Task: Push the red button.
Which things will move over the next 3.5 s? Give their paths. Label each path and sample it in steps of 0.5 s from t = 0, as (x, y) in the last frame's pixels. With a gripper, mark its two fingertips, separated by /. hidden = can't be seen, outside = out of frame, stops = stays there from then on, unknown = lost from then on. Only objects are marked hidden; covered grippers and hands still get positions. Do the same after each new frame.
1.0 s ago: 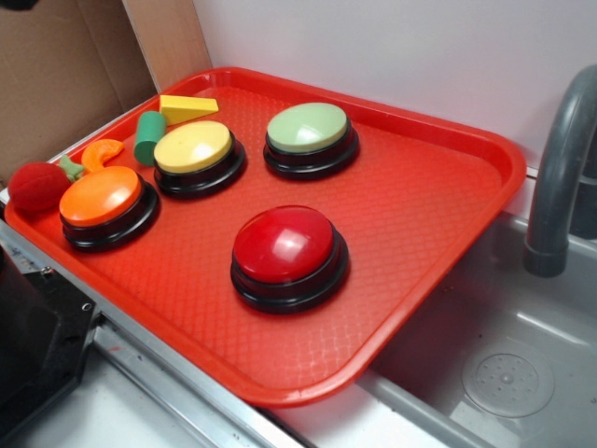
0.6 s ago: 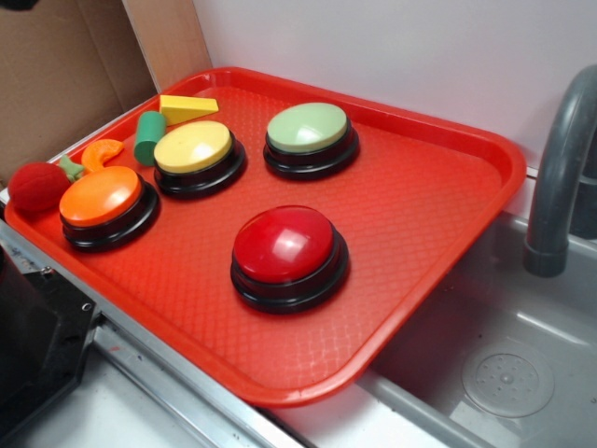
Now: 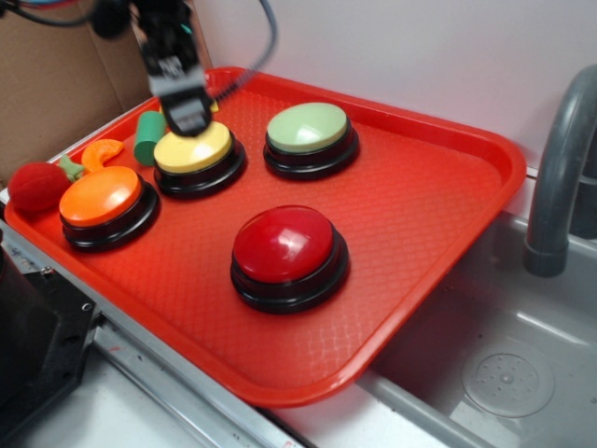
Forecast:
robot's right gripper: (200, 78)/(209, 131) (292, 182)/(280, 238) (332, 221)/(321, 282) (309, 195)/(298, 263) (283, 169)/(280, 237) (272, 154)/(278, 218) (248, 150)/(259, 209) (237, 140)/(252, 194)

